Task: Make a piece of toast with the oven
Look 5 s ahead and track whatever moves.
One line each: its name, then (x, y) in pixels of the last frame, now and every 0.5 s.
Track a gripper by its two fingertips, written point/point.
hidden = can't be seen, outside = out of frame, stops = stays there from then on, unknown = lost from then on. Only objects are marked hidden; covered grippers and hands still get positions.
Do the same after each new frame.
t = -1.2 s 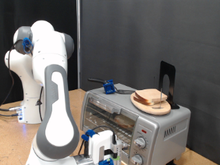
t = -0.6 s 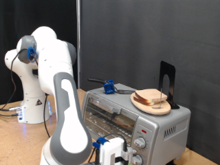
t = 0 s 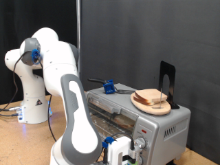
gripper: outside/(140, 153) outside/(141, 156) outside/(140, 161) (140, 164)/(140, 161) (141, 163)/(140, 159) (141, 163)/(140, 159) outside/(139, 159) outside/(137, 154) outside/(137, 153) outside/(134, 149) outside/(129, 148)

